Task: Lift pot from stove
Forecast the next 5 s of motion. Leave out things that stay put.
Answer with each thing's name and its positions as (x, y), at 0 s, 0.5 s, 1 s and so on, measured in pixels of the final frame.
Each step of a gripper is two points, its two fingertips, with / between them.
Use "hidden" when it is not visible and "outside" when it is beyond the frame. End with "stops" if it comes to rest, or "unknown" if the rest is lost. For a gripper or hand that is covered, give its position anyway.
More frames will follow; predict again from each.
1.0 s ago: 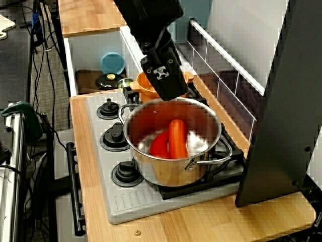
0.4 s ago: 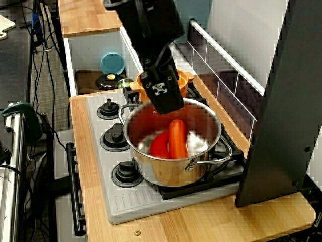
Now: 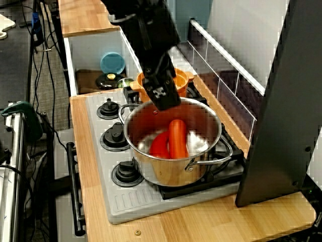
black robot gripper: (169, 107)/(168, 80) (170, 92)/(168, 67) (171, 76)/(169, 55) (167, 63)/(165, 45) (159, 52)/(157, 37) (155, 44)/(153, 31) (159, 47)/(156, 33) (160, 50)/(156, 36) (160, 55)/(155, 40) (162, 72)/(158, 56) (163, 80)/(159, 65)

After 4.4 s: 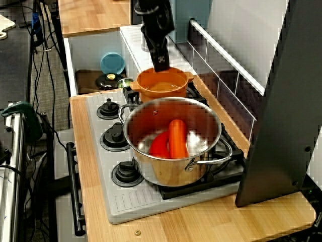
orange pot: (162, 87) (162, 87) (162, 87) (164, 90) (166, 93) (165, 93) (163, 93) (162, 90) (164, 81) (164, 71) (165, 62)
black robot gripper: (162, 70)/(157, 54) (163, 79)/(159, 63) (164, 87)/(160, 71) (164, 88)/(161, 78) (164, 85)/(162, 80) (162, 85)/(161, 80) (161, 83)/(160, 78) (160, 77)/(159, 73) (162, 68)/(161, 64) (162, 59)/(161, 55) (162, 49)/(161, 45)

